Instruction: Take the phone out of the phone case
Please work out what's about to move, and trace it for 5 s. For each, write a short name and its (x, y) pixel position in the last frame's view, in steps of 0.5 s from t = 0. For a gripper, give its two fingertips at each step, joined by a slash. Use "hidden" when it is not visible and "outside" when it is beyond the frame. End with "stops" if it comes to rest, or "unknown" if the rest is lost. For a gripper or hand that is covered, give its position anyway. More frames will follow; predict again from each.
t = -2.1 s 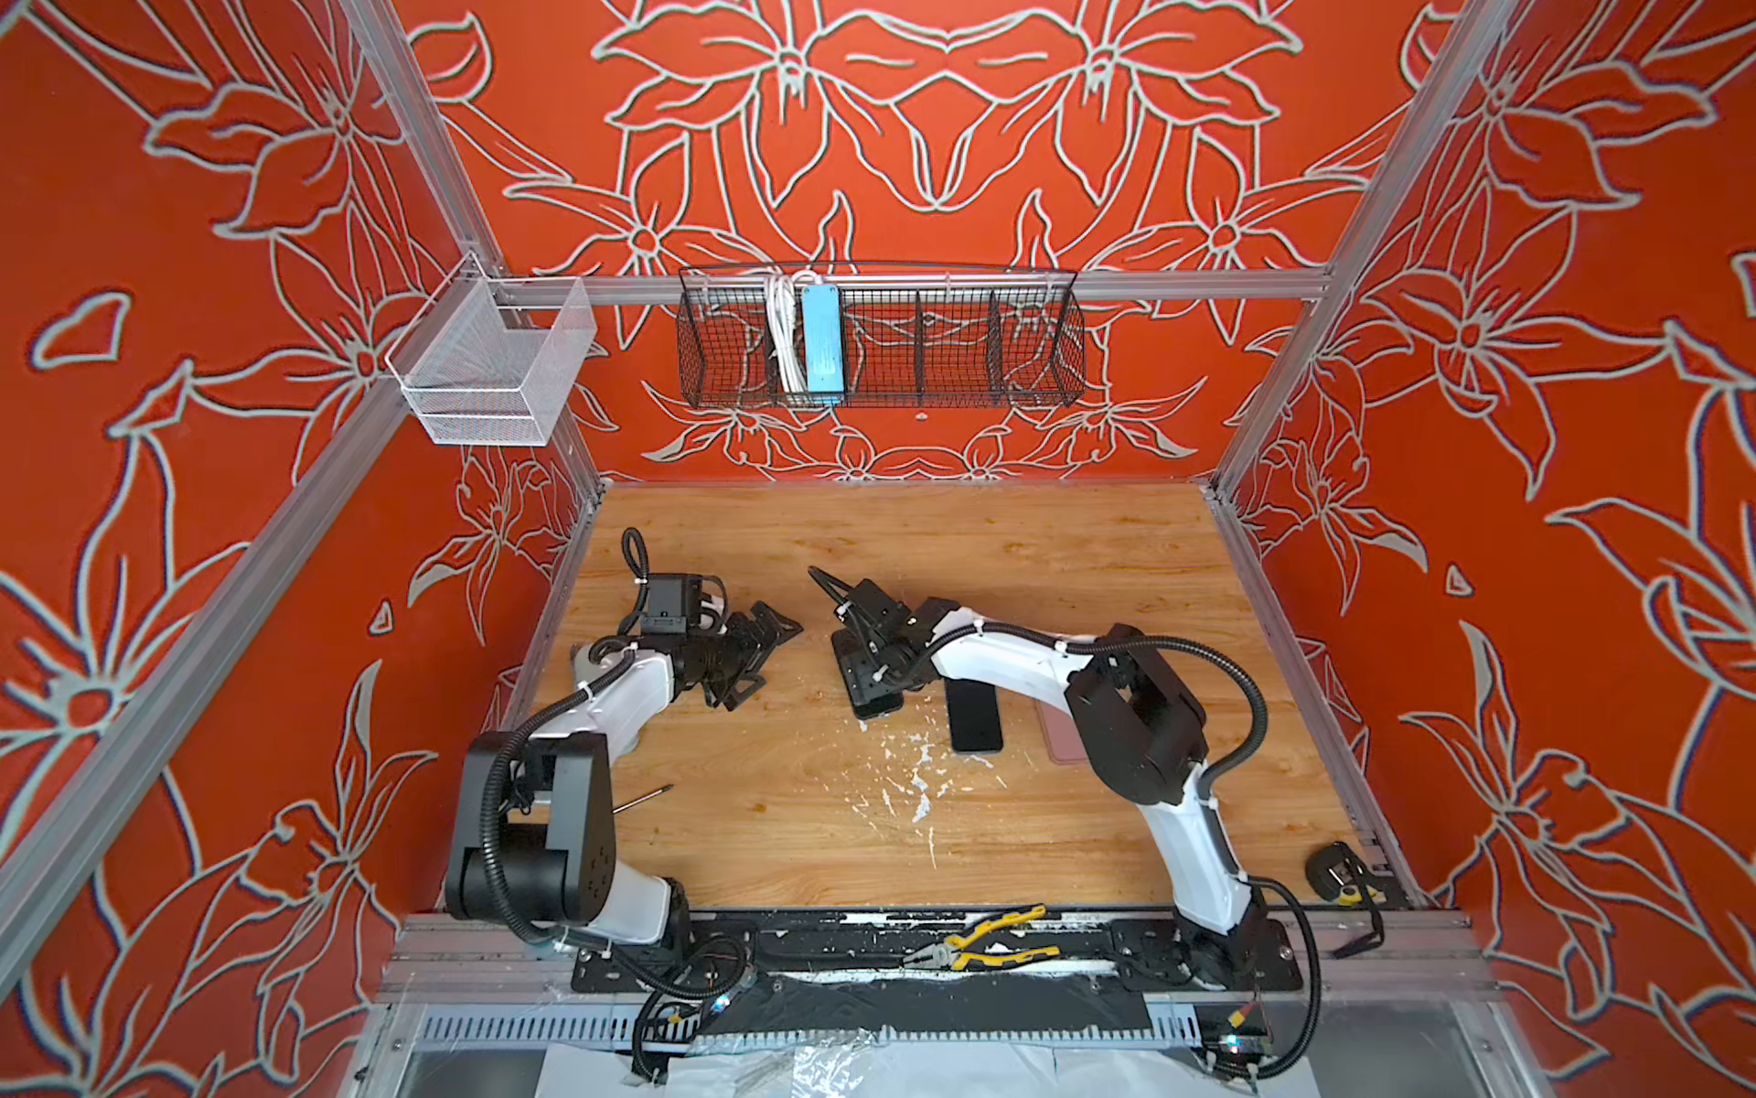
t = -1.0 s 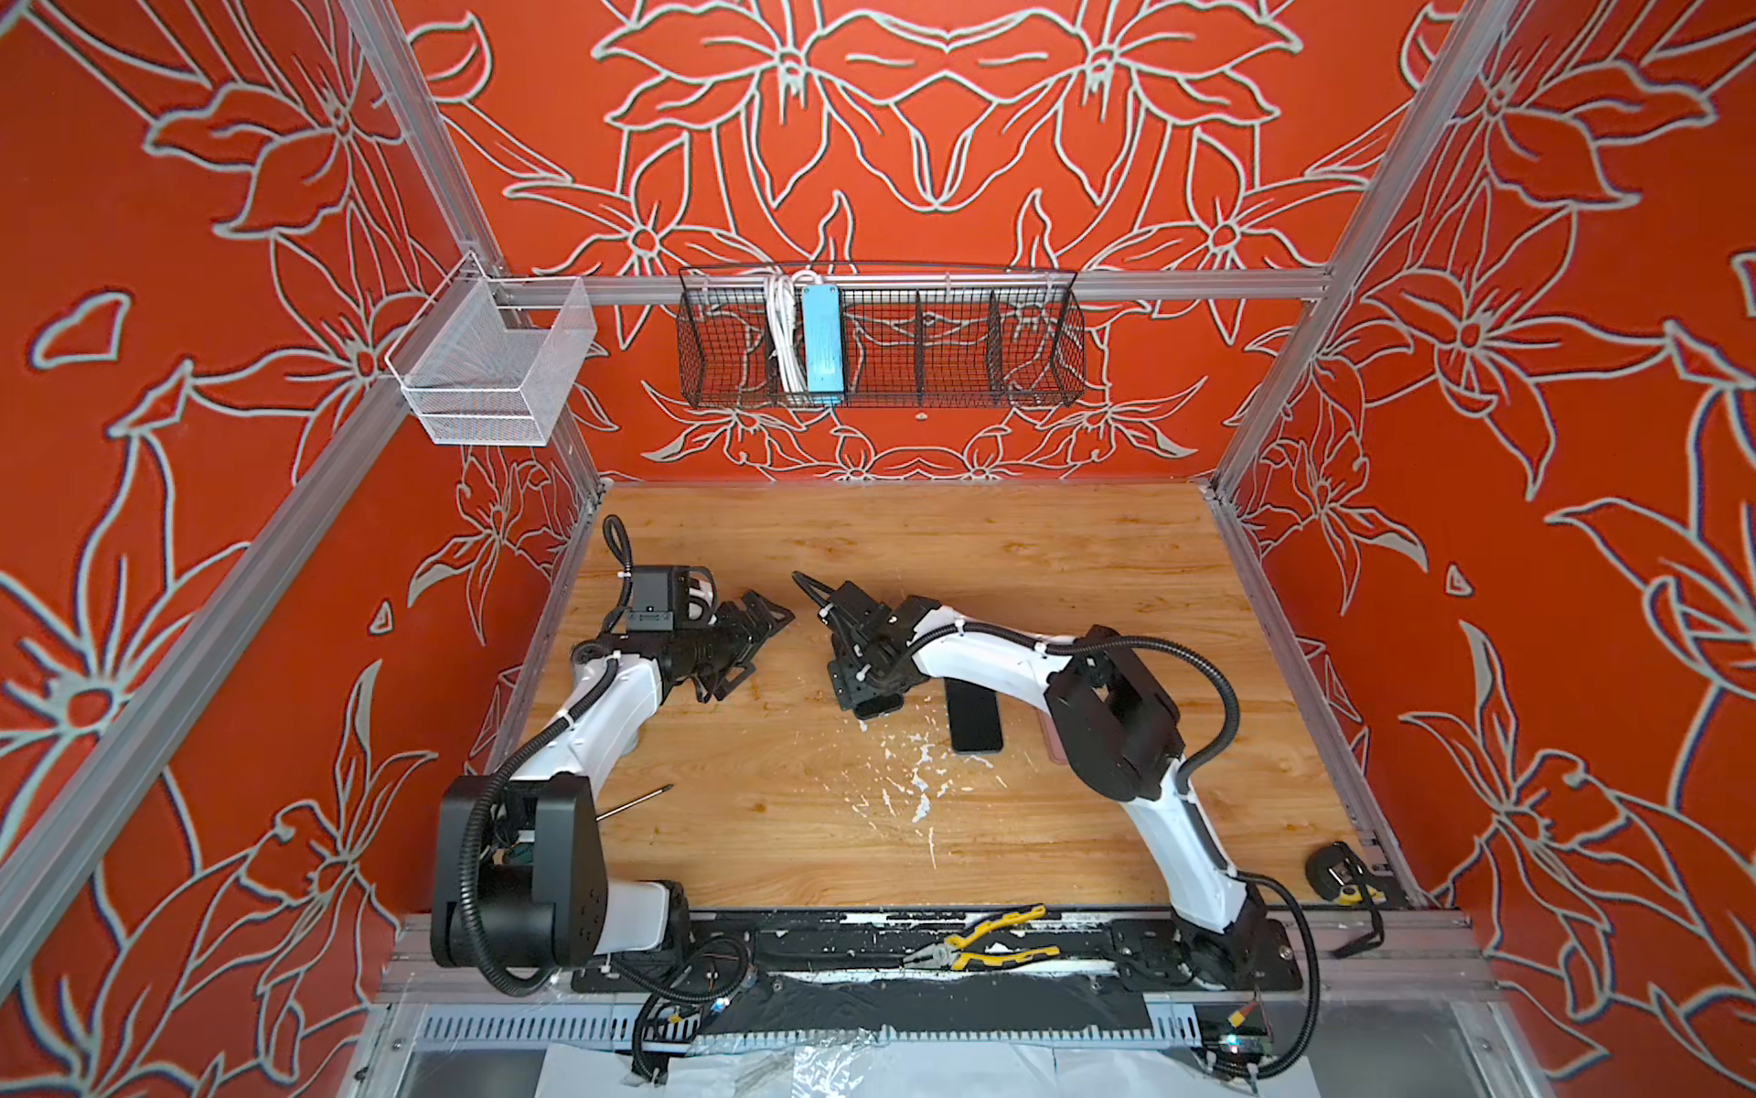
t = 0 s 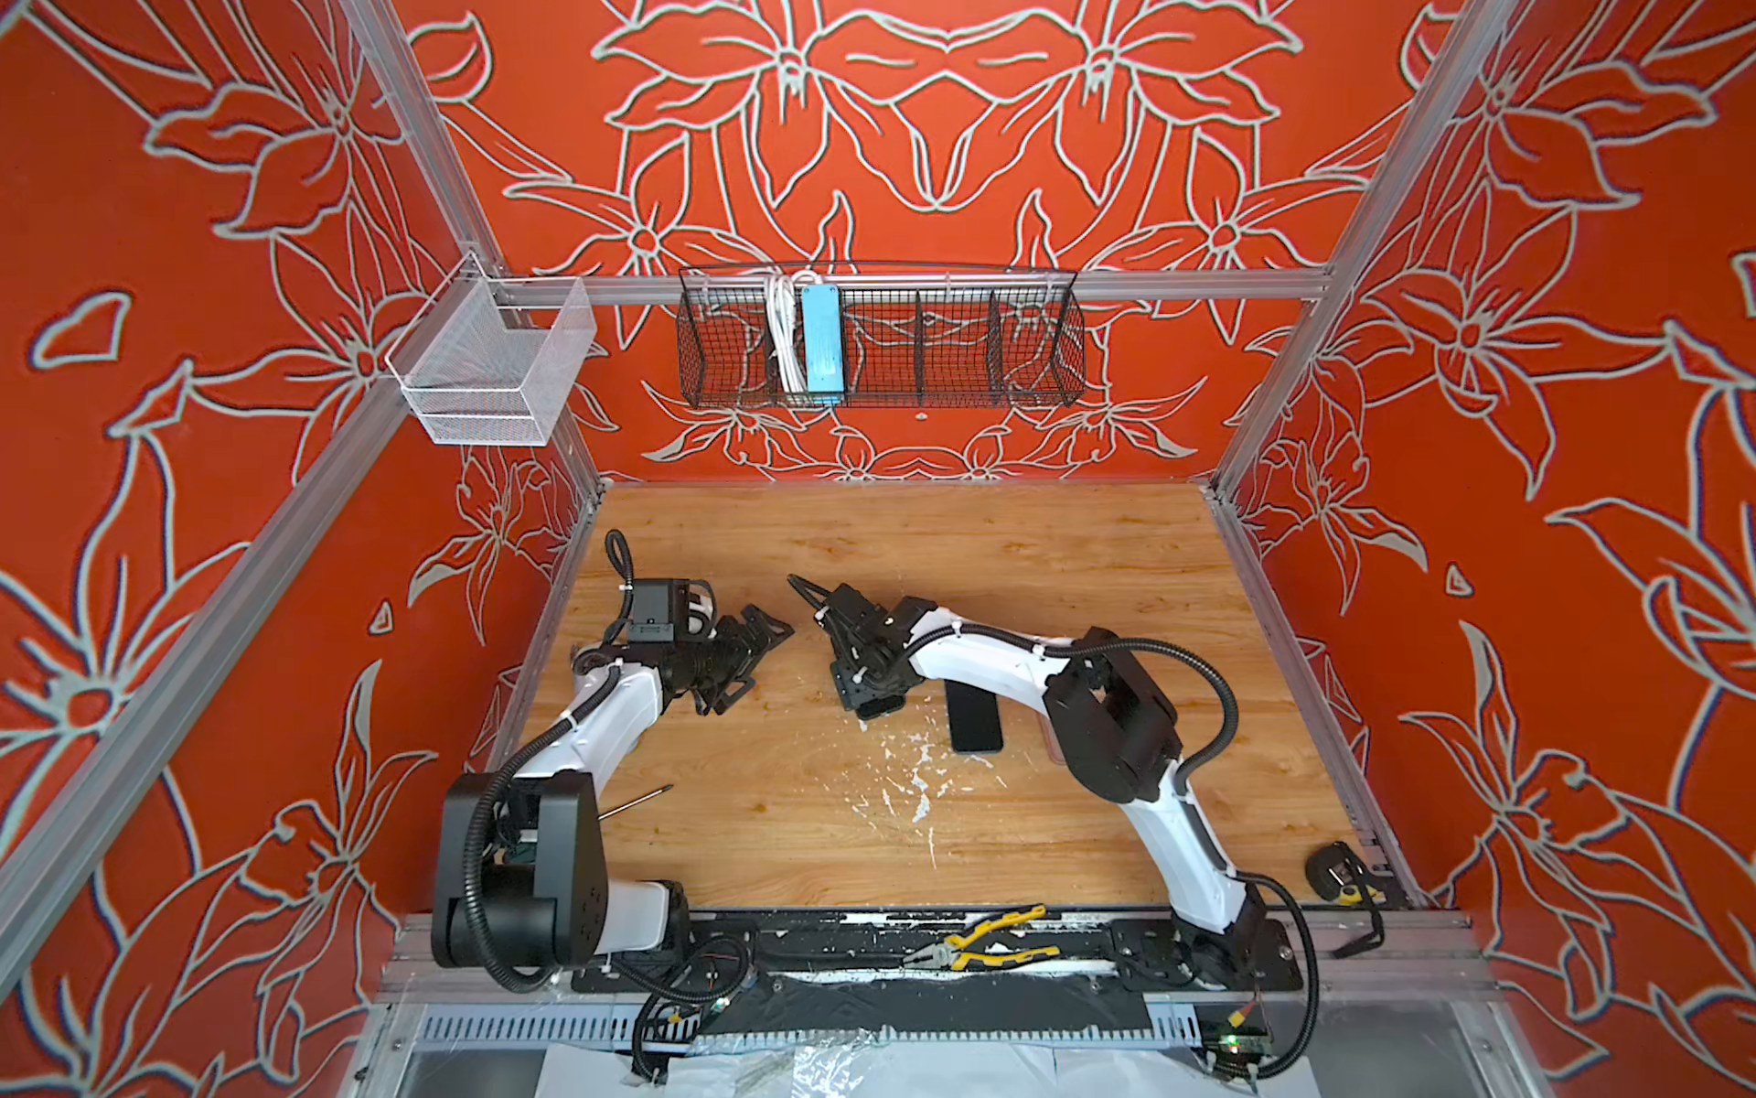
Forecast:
black phone in a dark case: (867, 673) (862, 663) (851, 654) (848, 656) (849, 657) (849, 656) (842, 642) (833, 619) (822, 593) (813, 578) (819, 570)
robot's left gripper: (755, 679)/(790, 632) (771, 699)/(805, 651) (803, 663)/(825, 633) (819, 645)/(829, 632) (827, 633)/(832, 626) (829, 630)/(830, 627) (820, 613)/(822, 610) (808, 594)/(810, 591) (790, 563)/(791, 560) stops
robot's right gripper: (845, 685)/(888, 672) (839, 673)/(882, 660) (826, 666)/(870, 654) (823, 668)/(866, 656) (824, 672)/(868, 660) (825, 673)/(868, 661) (823, 662)/(872, 650) (847, 646)/(890, 641) (880, 638)/(909, 641) (864, 625)/(878, 624) (843, 634)/(855, 631)

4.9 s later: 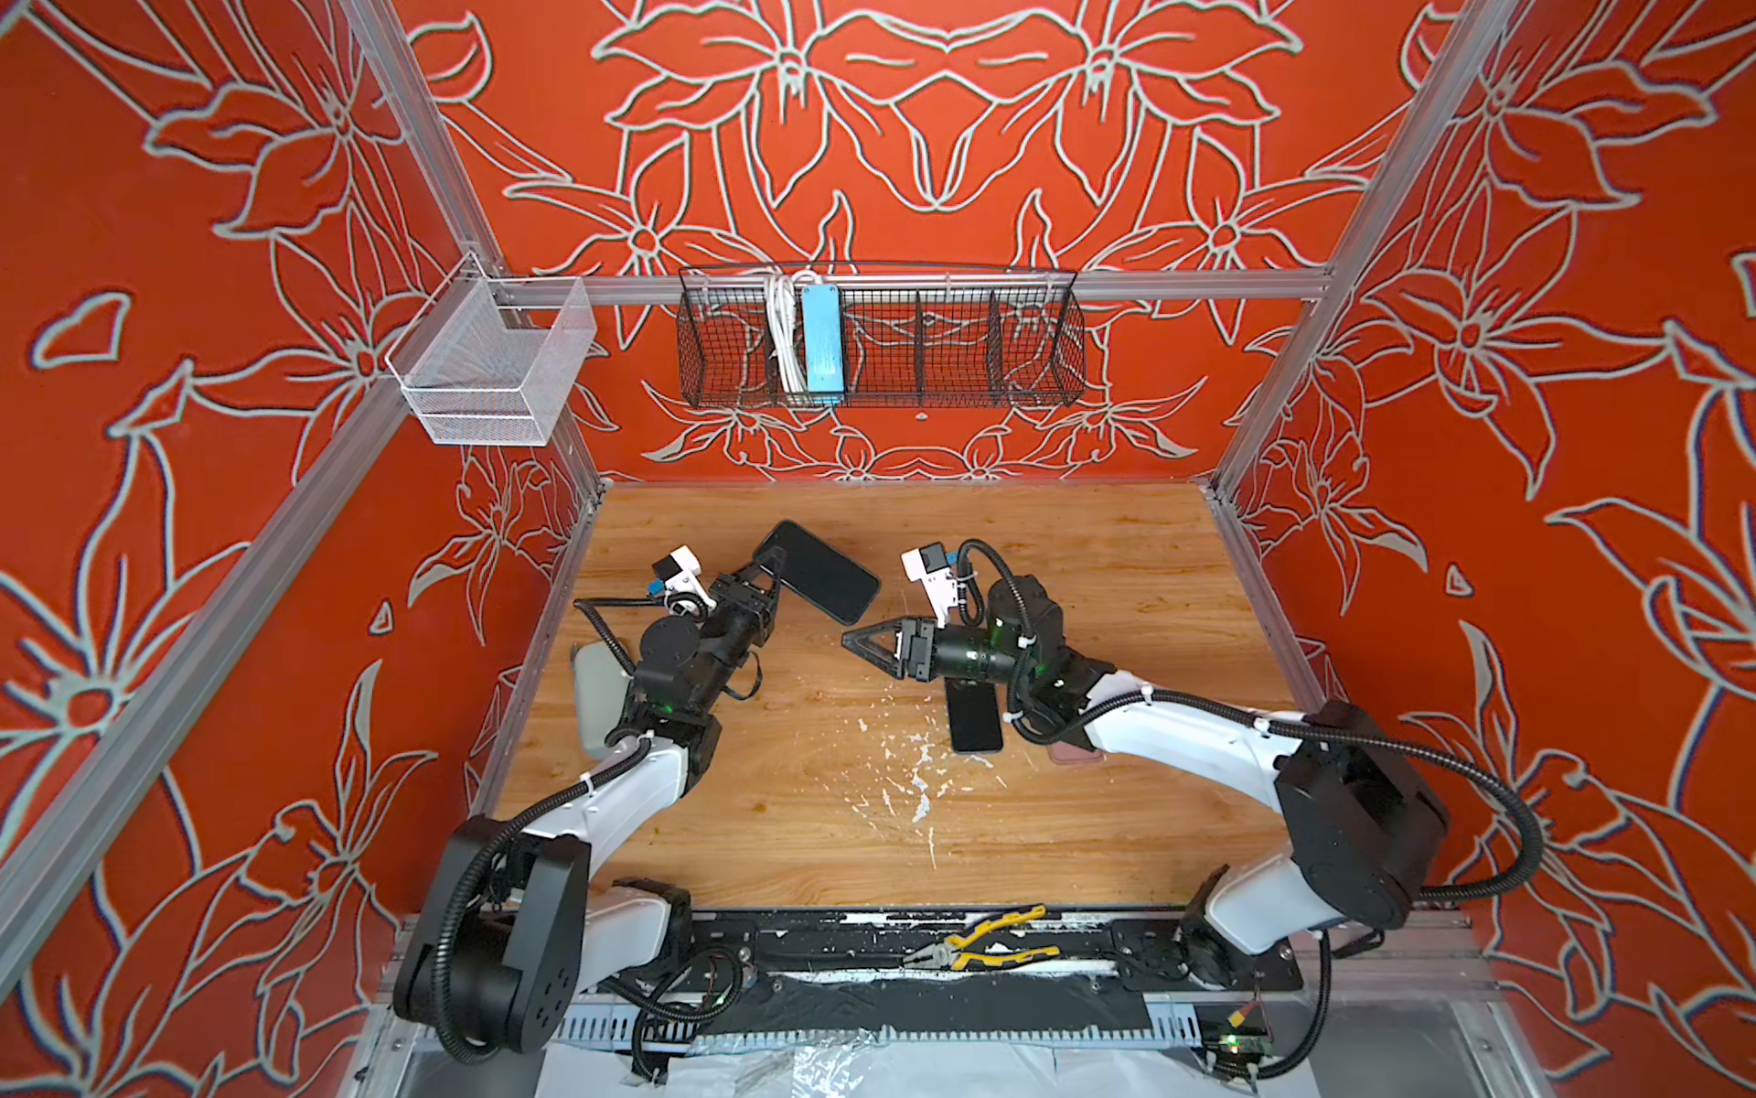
robot's right gripper: (846, 635)/(858, 633) (838, 624)/(849, 622) (837, 615)/(844, 615) (834, 609)/(840, 609) (835, 605)/(838, 605) (829, 605)/(833, 604) (825, 606)/(830, 604) (827, 602)/(832, 599) (828, 606)/(833, 602) (836, 632)/(840, 628) (854, 652)/(860, 648)

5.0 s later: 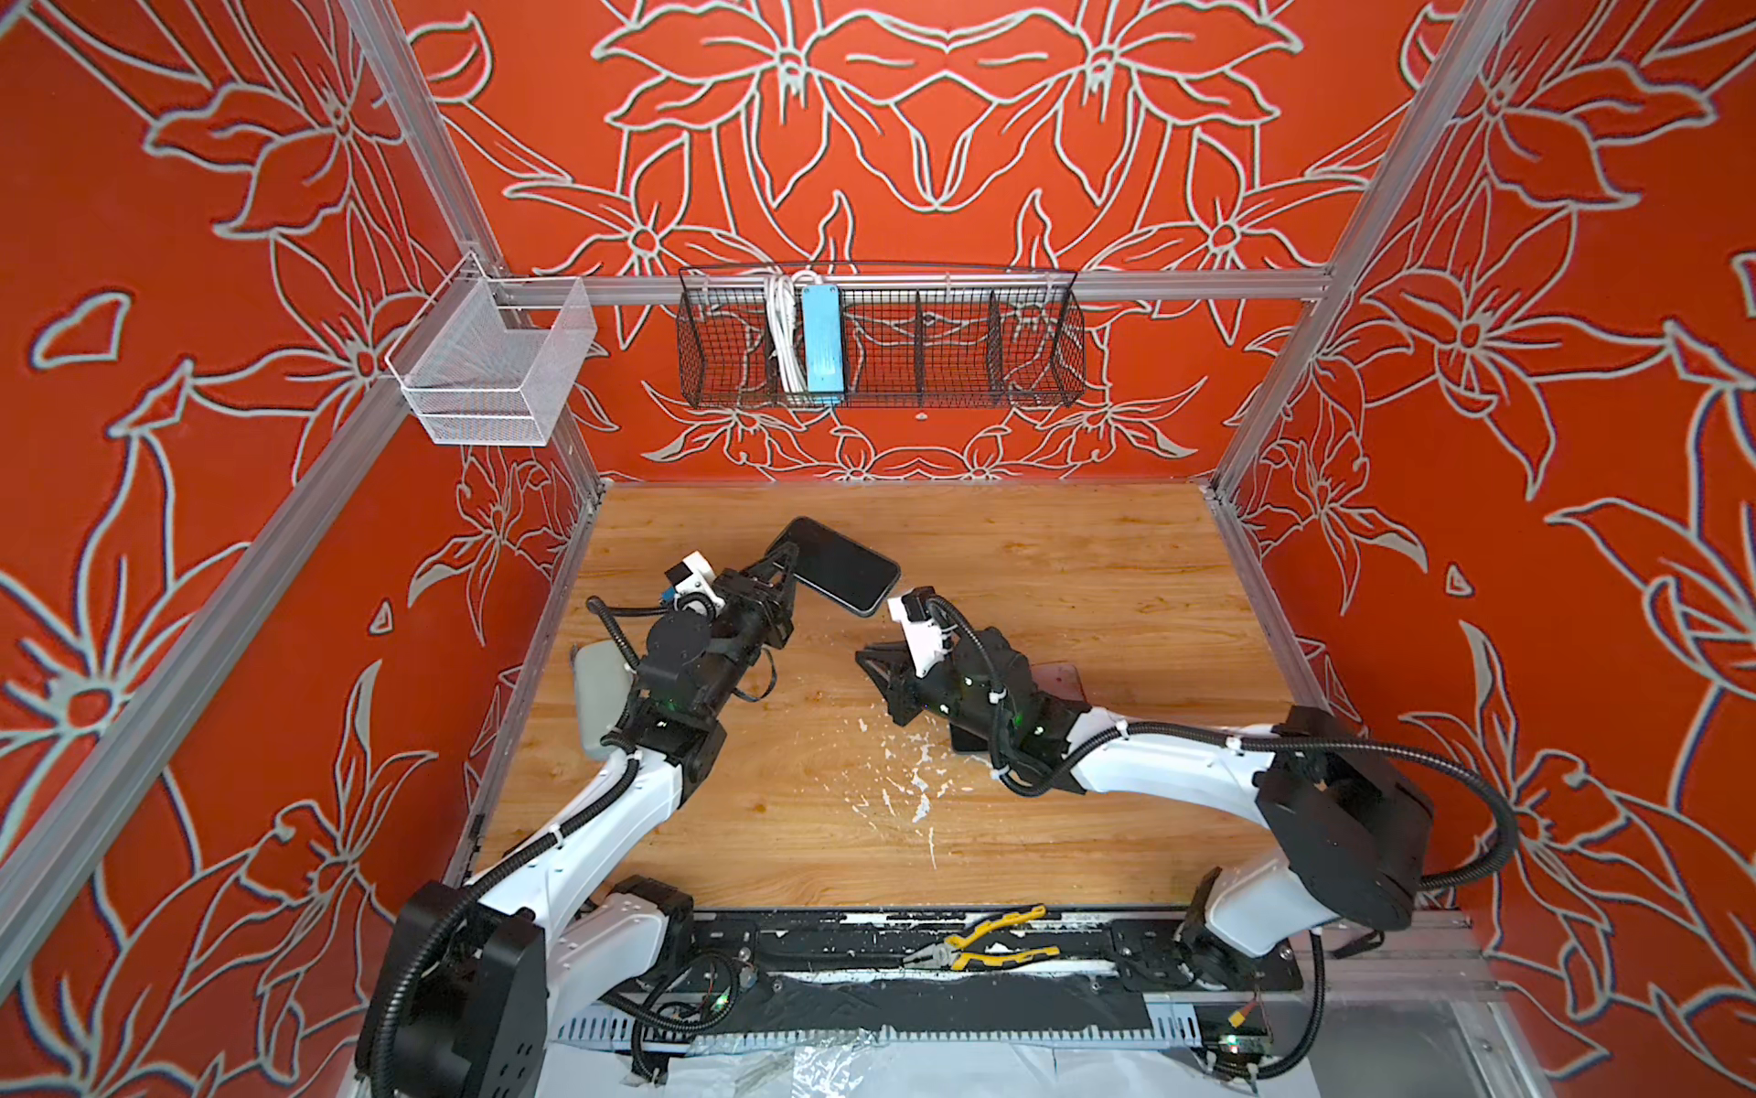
robot's right gripper: (853, 652)/(860, 648) (868, 627)/(886, 616) (852, 603)/(862, 598) (854, 593)/(856, 594) (854, 595)/(859, 599) (856, 603)/(861, 604) (855, 601)/(859, 601) (850, 599)/(855, 597) (850, 596)/(855, 593) (848, 597)/(853, 594) (843, 609)/(851, 603)

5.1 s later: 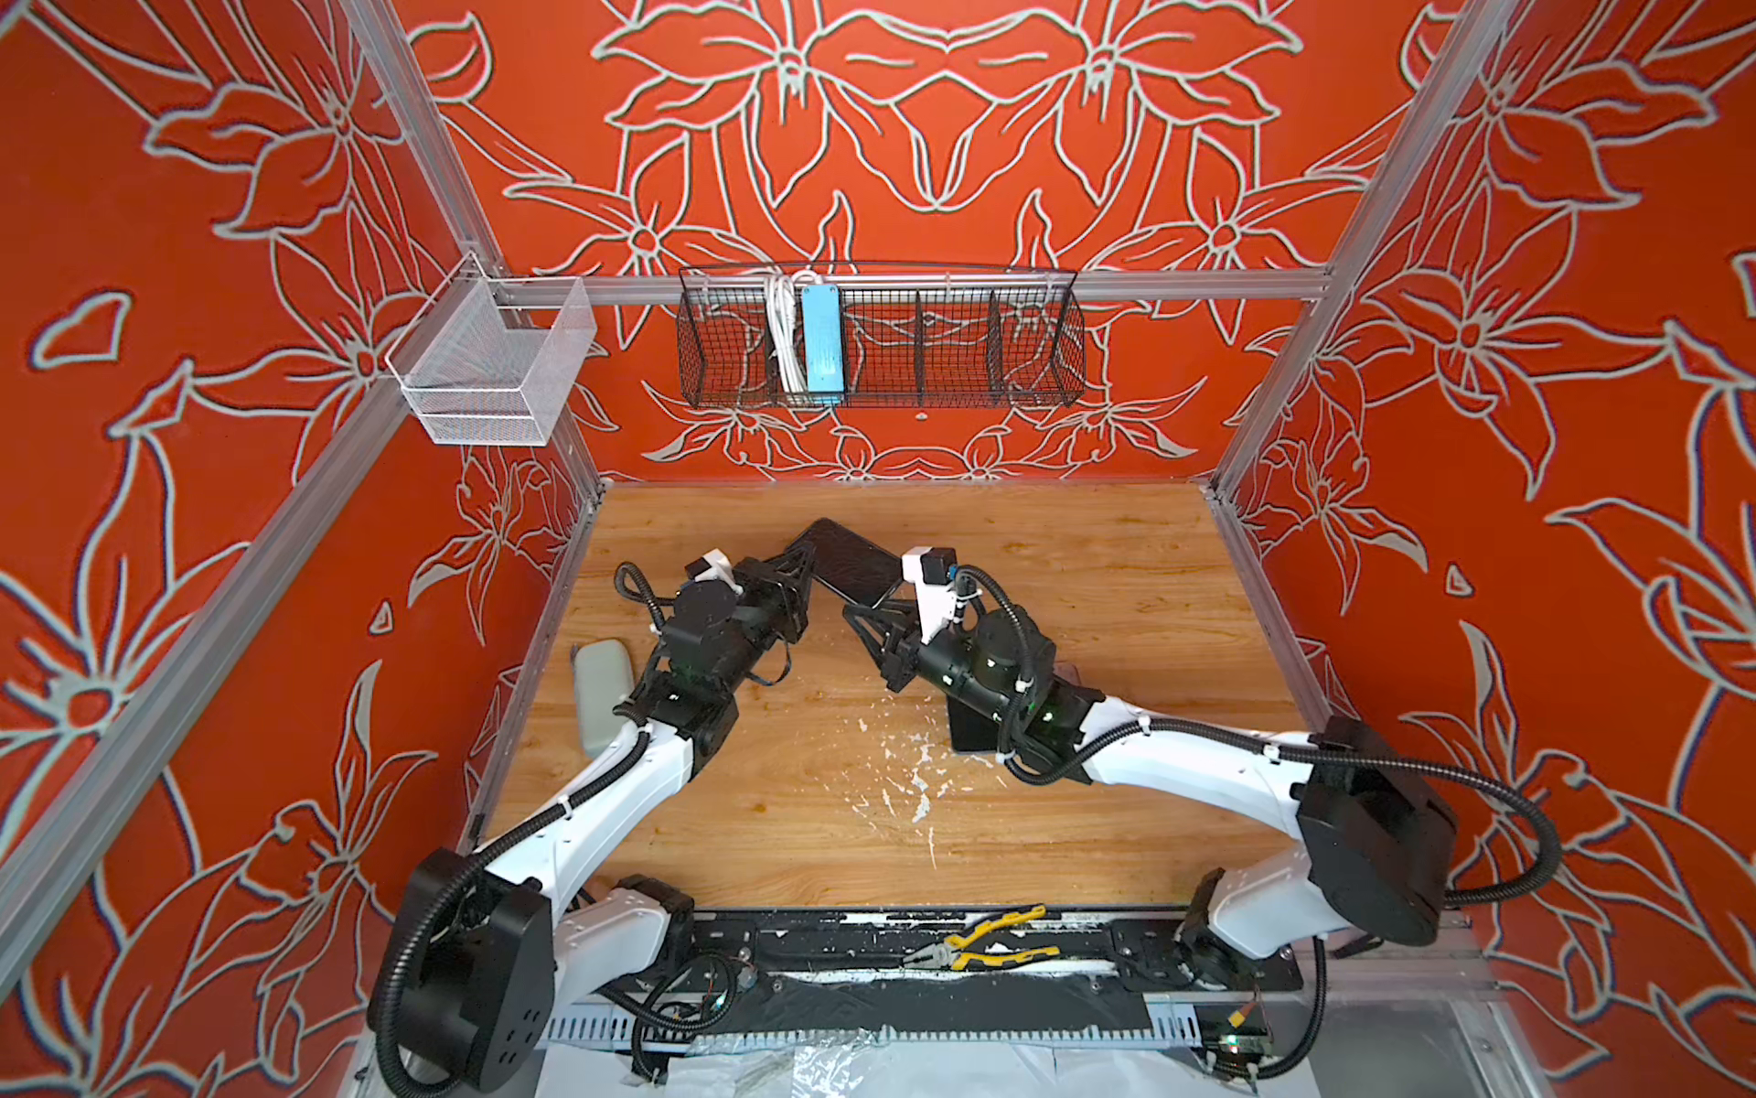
black phone in a dark case: (845, 563) (859, 568) (858, 559) (855, 539) (866, 570) (870, 582) (867, 590) (867, 596) (876, 600) stops
robot's left gripper: (814, 553)/(813, 548) (823, 548)/(822, 543) (819, 540)/(819, 536) (836, 494)/(838, 492) (862, 521)/(864, 521) (869, 536)/(870, 537) (869, 543)/(871, 544) (871, 547)/(872, 548) (879, 548)/(880, 550) (890, 555)/(891, 557) (892, 562)/(892, 564)
robot's right gripper: (843, 610)/(851, 604) (856, 637)/(859, 635) (899, 632)/(915, 621) (928, 642)/(957, 611) (928, 644)/(954, 611) (930, 659)/(955, 623) (929, 665)/(945, 629) (909, 678)/(922, 642) (886, 677)/(897, 641) (877, 678)/(883, 653) (876, 680)/(880, 664)

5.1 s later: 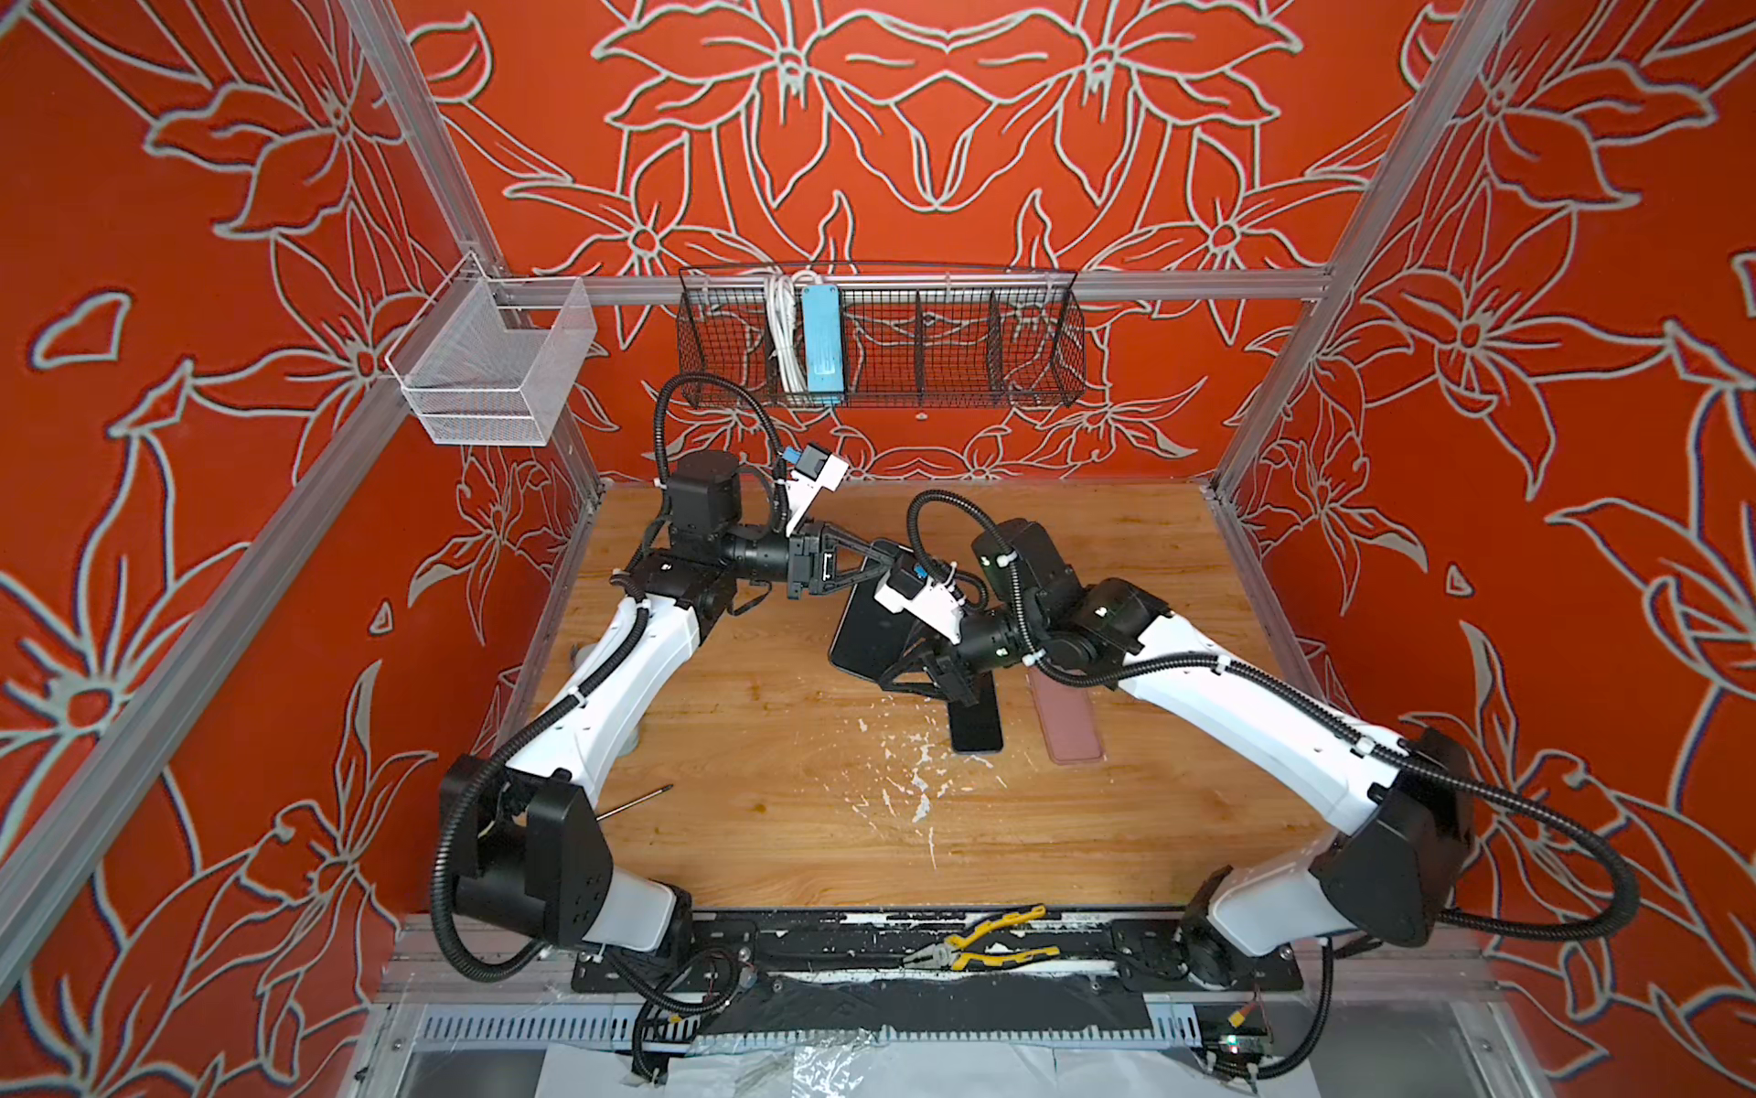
black phone in a dark case: (881, 612) (877, 610) (878, 604) (886, 592) (893, 579) (890, 570) (893, 575) stops
robot's left gripper: (893, 563)/(892, 565) (896, 558)/(895, 560) (901, 547)/(900, 548) (910, 523)/(910, 524) (910, 525)/(910, 526) (907, 521)/(907, 523) (914, 524)/(914, 526) (915, 524)/(915, 526) (918, 529)/(917, 531) (922, 540)/(921, 542) (931, 535)/(930, 536)
robot's right gripper: (876, 681)/(879, 667) (872, 678)/(874, 669) (860, 679)/(863, 669) (840, 704)/(842, 691) (896, 677)/(904, 642) (897, 676)/(906, 646) (887, 657)/(891, 640) (891, 652)/(892, 645) (881, 663)/(883, 656) stops

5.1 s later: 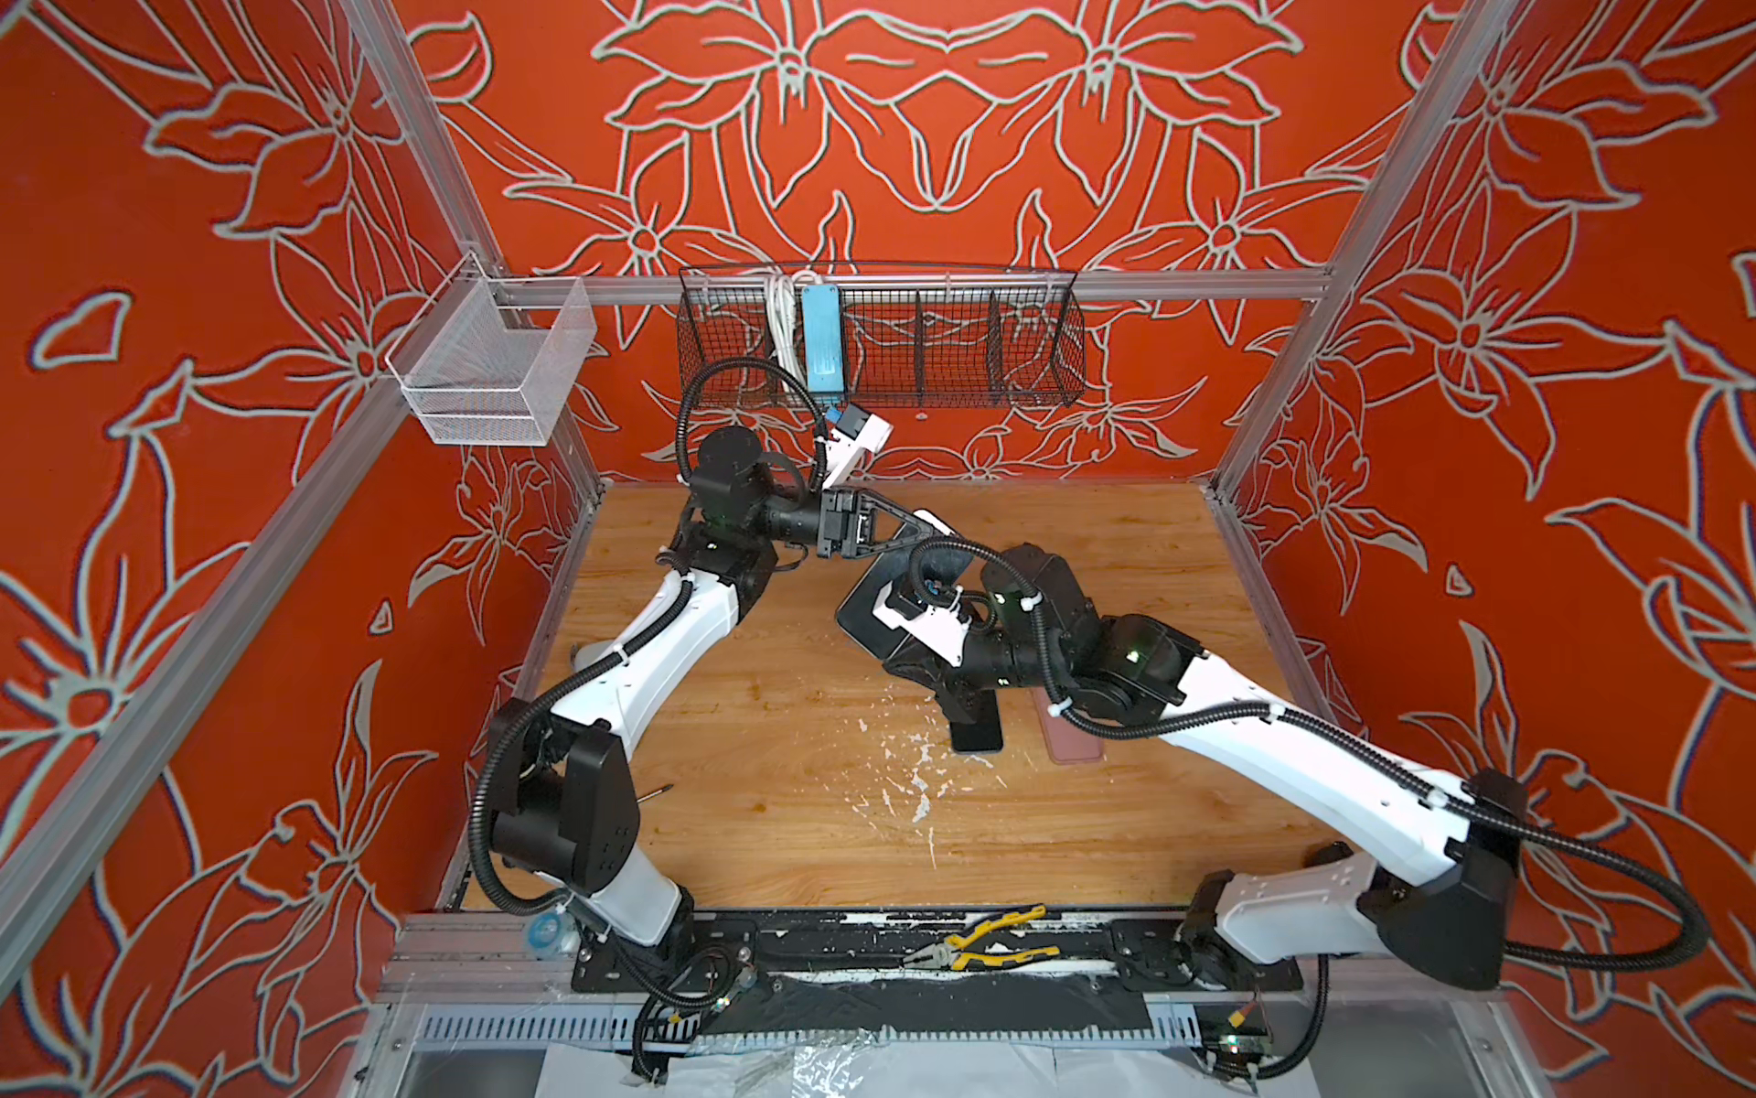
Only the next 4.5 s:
black phone in a dark case: (900, 587) (897, 535) (864, 551) (830, 568) (826, 567) (847, 561) (853, 557) (856, 554) stops
robot's left gripper: (932, 533)/(931, 534) (905, 482)/(906, 481) (815, 505)/(817, 502) (796, 535)/(797, 531) (793, 536)/(793, 533) (818, 529)/(818, 525) (825, 528)/(824, 524) stops
robot's right gripper: (879, 664)/(879, 664) (929, 641)/(933, 633) (932, 632)/(948, 614) (912, 615)/(933, 606) (898, 626)/(916, 625) (883, 624)/(900, 622) (881, 616)/(897, 616) (880, 609)/(894, 609) stops

